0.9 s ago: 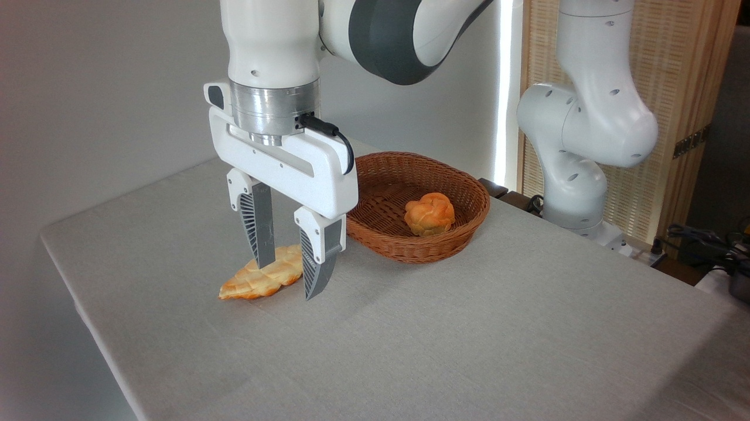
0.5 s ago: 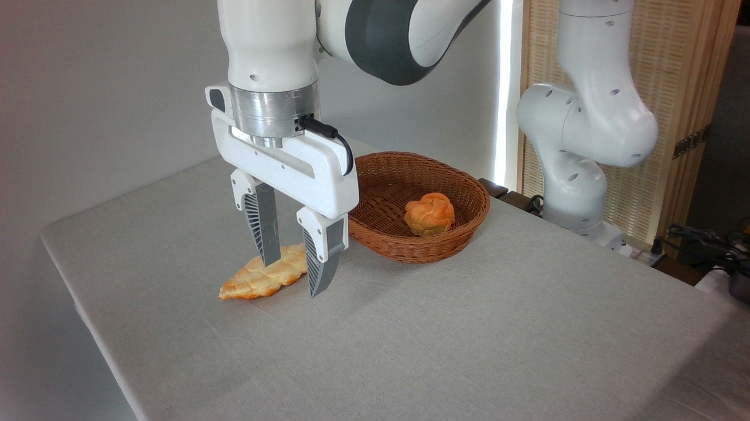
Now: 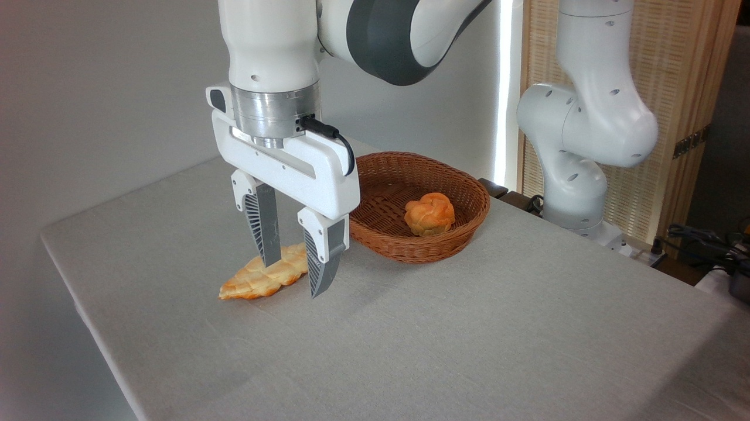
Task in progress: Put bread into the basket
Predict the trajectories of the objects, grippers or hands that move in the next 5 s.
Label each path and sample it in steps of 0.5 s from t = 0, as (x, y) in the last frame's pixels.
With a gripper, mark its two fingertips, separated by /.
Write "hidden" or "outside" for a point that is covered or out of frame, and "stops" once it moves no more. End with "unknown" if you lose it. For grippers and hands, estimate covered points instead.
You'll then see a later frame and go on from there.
long golden bread: (271, 271) (271, 271) (271, 271) (271, 271) (271, 271) (271, 271) (271, 271) (271, 271) (269, 272) (266, 239) (296, 192)
robot gripper: (272, 264)/(319, 295) (272, 264)/(319, 295) (268, 261)/(313, 291) (267, 257)/(307, 286) (268, 248)/(301, 275) (262, 251)/(293, 276) (259, 259)/(286, 282) (259, 264)/(284, 286) (261, 267)/(280, 283) (259, 232)/(277, 246) (287, 185)/(305, 198)

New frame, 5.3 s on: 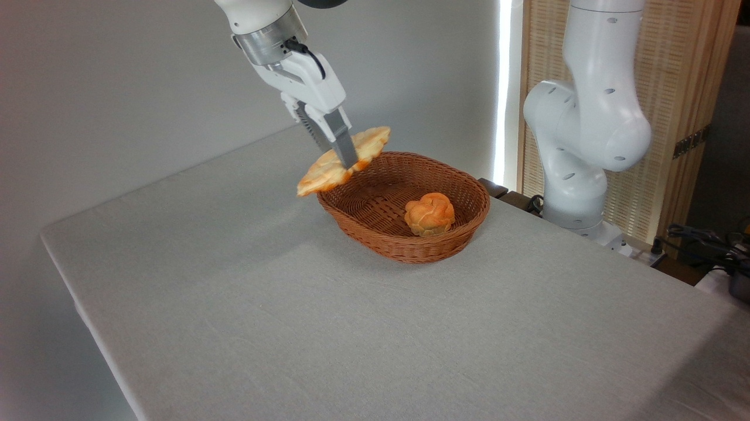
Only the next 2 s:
long golden bread: (343, 160) (374, 139) (380, 161) (386, 183) (390, 200)
robot gripper: (332, 154)/(350, 166) (363, 136)/(382, 145) (322, 167)/(351, 182) (281, 198)/(320, 219) (248, 223)/(295, 248)

